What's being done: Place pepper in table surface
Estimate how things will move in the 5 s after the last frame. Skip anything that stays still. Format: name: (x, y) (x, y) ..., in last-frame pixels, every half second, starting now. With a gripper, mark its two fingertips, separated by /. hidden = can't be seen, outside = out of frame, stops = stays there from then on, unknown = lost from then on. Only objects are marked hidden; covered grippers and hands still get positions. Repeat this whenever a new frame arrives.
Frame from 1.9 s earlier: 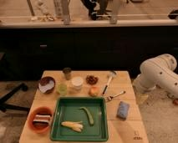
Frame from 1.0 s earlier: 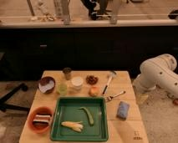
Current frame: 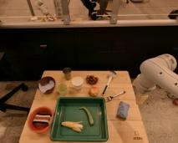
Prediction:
robot's right gripper: (138, 103)/(133, 85) (138, 104)/(131, 86) (134, 106)/(123, 89) (127, 107)/(112, 94) (123, 108)/(105, 97) (123, 108)/(105, 97) (116, 108)/(98, 101) (108, 108)/(89, 106) (104, 109)/(86, 108) (102, 111)/(84, 111) (99, 112)/(81, 113)

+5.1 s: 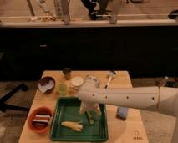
green chili pepper: (89, 115) (89, 115) (89, 115) (89, 115) (89, 115) (88, 115) (88, 115) (88, 113) (90, 109) (95, 104) (100, 102)
robot's right gripper: (98, 112)/(80, 113) (91, 114)/(74, 116) (92, 114)/(75, 116) (94, 113)/(77, 115) (95, 114)/(79, 115) (91, 114)/(84, 115) (88, 114)/(87, 114) (87, 112)/(86, 112) (89, 107)/(88, 107) (94, 102)/(93, 102) (102, 100)/(101, 100)

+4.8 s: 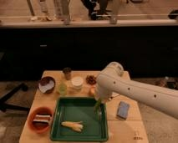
green chili pepper: (99, 102) (100, 102) (102, 102) (108, 103) (116, 107) (122, 115) (125, 122) (125, 124) (127, 127) (129, 129) (129, 130)
robot's right gripper: (99, 101)/(98, 100) (102, 100)/(100, 100) (102, 100)/(101, 100) (111, 101)/(110, 101) (116, 105)/(115, 104) (123, 114)/(122, 113) (127, 122)/(126, 121) (126, 124)/(125, 123) (127, 126)/(126, 125) (130, 129)/(129, 128) (130, 131)/(128, 128)

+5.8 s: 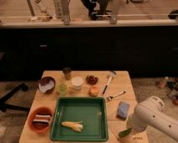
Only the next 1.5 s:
robot's right gripper: (129, 131)/(128, 128) (129, 131)/(128, 128) (129, 131)/(128, 129) (133, 136)/(124, 124)

